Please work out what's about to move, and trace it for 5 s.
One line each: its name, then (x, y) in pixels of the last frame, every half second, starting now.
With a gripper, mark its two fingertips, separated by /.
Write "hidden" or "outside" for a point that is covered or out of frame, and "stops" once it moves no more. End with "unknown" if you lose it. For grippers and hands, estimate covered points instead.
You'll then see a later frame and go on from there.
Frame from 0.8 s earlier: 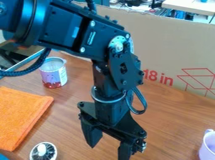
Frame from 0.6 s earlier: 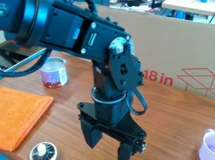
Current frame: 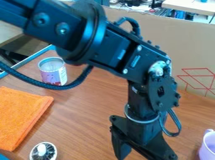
orange egg: hidden hidden hidden hidden hidden (122, 101) (107, 87) (101, 85) (100, 91) (103, 91) (105, 91)
black robot gripper: (121, 159)/(155, 159) (133, 159)/(165, 159) (132, 159)/(161, 159) (131, 159)/(157, 159) (123, 133)/(146, 137) (111, 104)/(132, 110) (98, 91)/(116, 94) (92, 89)/(109, 90) (92, 96)/(109, 97) (91, 95)/(112, 95) (82, 85)/(106, 84)

